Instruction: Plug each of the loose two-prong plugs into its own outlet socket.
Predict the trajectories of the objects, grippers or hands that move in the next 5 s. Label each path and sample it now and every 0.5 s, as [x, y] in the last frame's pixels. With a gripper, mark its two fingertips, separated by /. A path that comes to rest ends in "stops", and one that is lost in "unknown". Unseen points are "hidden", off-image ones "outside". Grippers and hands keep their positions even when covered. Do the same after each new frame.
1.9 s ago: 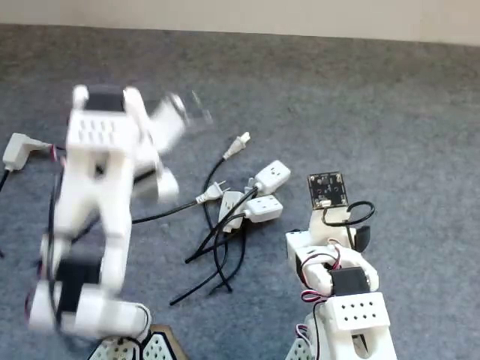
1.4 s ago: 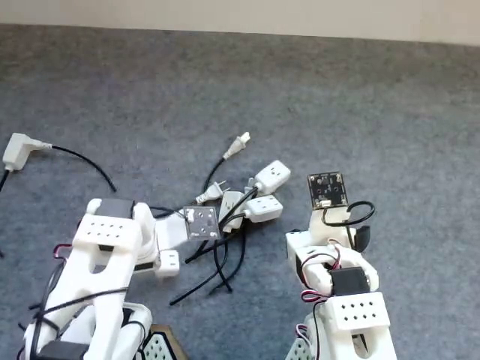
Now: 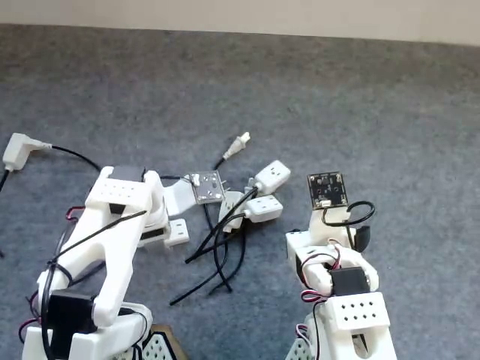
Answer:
white two-prong plug with black cord: [211, 193] [211, 193] [211, 193] [211, 193] [211, 193] [211, 193] [211, 193] [210, 194] [204, 187] [194, 171] [180, 176]
left gripper: [164, 246]/[160, 221] [154, 210]/[144, 191] [96, 177]/[81, 171] [55, 203]/[44, 200] [51, 213]/[41, 210] [56, 216]/[45, 213] [60, 218]/[49, 215] [63, 219]/[53, 216] stops
right gripper: [323, 241]/[363, 237] [323, 241]/[363, 237] [294, 216]/[337, 201] [227, 179]/[262, 167] [206, 175]/[239, 174] [201, 180]/[232, 182] [197, 186]/[226, 187] [195, 190]/[219, 192] [201, 179]/[213, 185] [202, 157]/[215, 161] [198, 167]/[219, 170]

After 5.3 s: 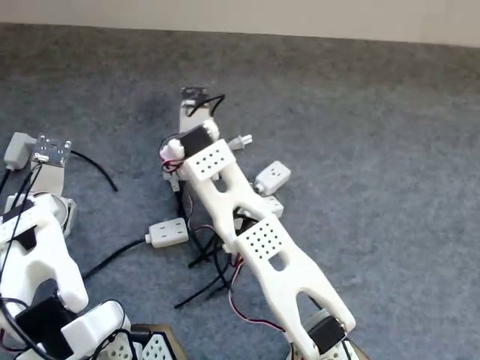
white two-prong plug with black cord: [174, 178] [171, 177] [171, 177] [171, 177] [171, 177] [171, 177] [171, 177] [171, 177] [171, 179] [183, 176] [214, 177]
white two-prong plug with black cord: [235, 144] [235, 144] [235, 144] [235, 144] [235, 144] [235, 144] [235, 144] [235, 144] [232, 144] [221, 142] [208, 141]
left gripper: [67, 223]/[56, 219] [55, 218]/[44, 214] [20, 214]/[13, 210] outside outside outside outside outside outside outside outside
right gripper: [187, 178]/[215, 177] [177, 178]/[204, 172] [176, 179]/[201, 167] [172, 180]/[195, 164] [179, 174]/[201, 157] [187, 179]/[208, 162] [190, 193]/[211, 176] [179, 196]/[199, 178] [170, 191]/[185, 178] [180, 183]/[192, 173] [210, 181]/[220, 172]

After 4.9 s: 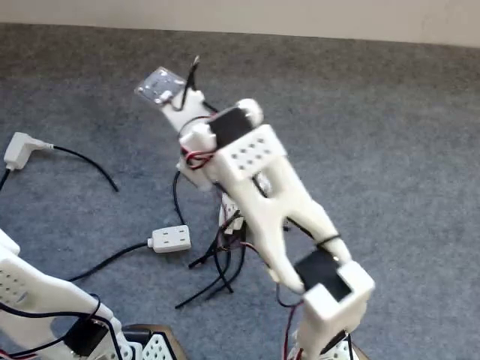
white two-prong plug with black cord: [199, 171] [274, 199] hidden [309, 236] [304, 236] [307, 235] hidden [180, 227] [185, 220] [191, 214] [196, 213]
left gripper: outside [25, 209]/[1, 199] [98, 214]/[70, 197] [122, 237]/[107, 224] [122, 239]/[107, 225] [128, 237]/[109, 222] [153, 224]/[116, 205] [168, 199]/[126, 189] [176, 210]/[136, 199] [184, 221]/[146, 208] [185, 219]/[147, 209]
right gripper: [195, 175]/[205, 166] [270, 204]/[281, 195] [302, 239]/[313, 231] [307, 240]/[318, 232] [302, 240]/[313, 232] [300, 234]/[311, 226] [267, 220]/[277, 211] [183, 236]/[192, 226] [188, 230]/[197, 219] [192, 224]/[201, 213] [197, 222]/[206, 211]

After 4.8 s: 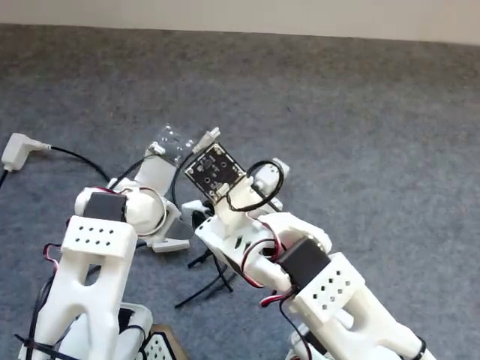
white two-prong plug with black cord: [194, 211] [199, 216] [199, 223] [202, 221] [180, 215] [174, 218] [173, 225] [173, 231] [174, 235] [174, 235] [178, 226]
left gripper: [189, 227]/[151, 214] [180, 207]/[140, 201] [189, 216]/[151, 210] [165, 211]/[127, 197] [89, 192]/[48, 172] [36, 199]/[6, 177] [28, 202]/[0, 180] stops
right gripper: [195, 220]/[204, 209] [199, 225]/[208, 214] [199, 231]/[208, 221] [201, 229]/[210, 219] [180, 218]/[185, 207] [175, 222]/[176, 210] [175, 228]/[173, 216] [176, 233]/[173, 221] [177, 238]/[173, 226] [177, 238]/[173, 226] [180, 229]/[177, 217]

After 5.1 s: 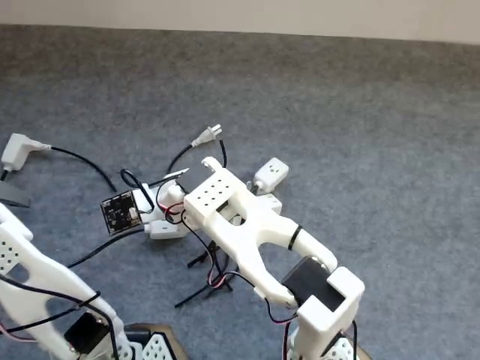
white outlet socket with black cord: [167, 227] [165, 229] [160, 224] [160, 224] [160, 224] [160, 224] [156, 222] [113, 202] [50, 174] [37, 172] [40, 184]
white two-prong plug with black cord: [179, 223] [177, 226] [173, 220] [173, 220] [173, 220] [173, 219] [168, 215] [122, 190] [56, 158] [38, 154] [40, 166]
left gripper: [30, 204]/[0, 182] [31, 205]/[0, 182] [51, 175]/[15, 154] [133, 223]/[105, 191] [147, 240]/[130, 208] [162, 242]/[147, 211] [165, 242]/[152, 212] [120, 215]/[105, 193] [61, 185]/[40, 168] [49, 181]/[27, 164] [66, 157]/[30, 143]
right gripper: [181, 227]/[179, 215] [179, 232]/[175, 213] [153, 191]/[157, 166] [251, 128]/[272, 112] [296, 181]/[319, 171] [308, 235]/[332, 227] [304, 250]/[327, 241] stops

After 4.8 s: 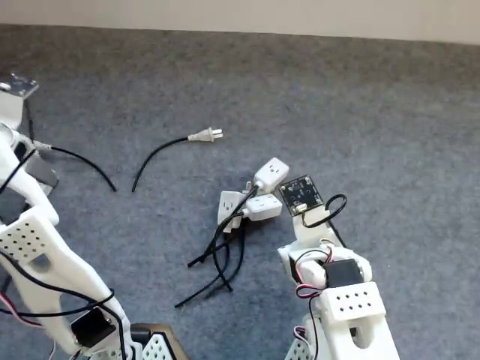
white two-prong plug with black cord: [205, 136] [205, 136] [205, 136] [205, 136] [205, 136] [206, 136] [206, 136] hidden hidden [198, 128] [198, 128]
white outlet socket with black cord: [271, 175] [271, 175] [271, 175] [270, 175] [260, 168] [235, 149] [229, 145] [229, 145] [212, 136] [180, 110] [161, 224]
white outlet socket with black cord: [263, 209] [263, 209] [263, 209] [261, 209] [250, 201] [226, 182] [221, 178] [221, 178] [222, 181] [225, 187] [226, 188]
white outlet socket with black cord: [231, 211] [231, 211] [231, 211] [230, 211] [222, 208] [202, 202] [198, 201] stops
white two-prong plug with black cord: [248, 192] [248, 192] [248, 192] hidden hidden [237, 165] stops
left gripper: [58, 184]/[25, 166] [77, 116]/[39, 109] [211, 106]/[169, 97] [240, 176]/[214, 149] [239, 200]/[222, 166] [194, 154]/[175, 133] [199, 150]/[180, 130] [228, 160]/[214, 136] [216, 150]/[204, 128] [179, 124]/[168, 102] [151, 238]/[148, 213]
right gripper: [304, 250]/[327, 241] [304, 250]/[327, 241] [333, 245]/[358, 242] [348, 247]/[373, 249] [356, 250]/[381, 253] [353, 252]/[378, 255] [348, 250]/[373, 251] [344, 248]/[369, 249] [343, 248]/[368, 249] stops

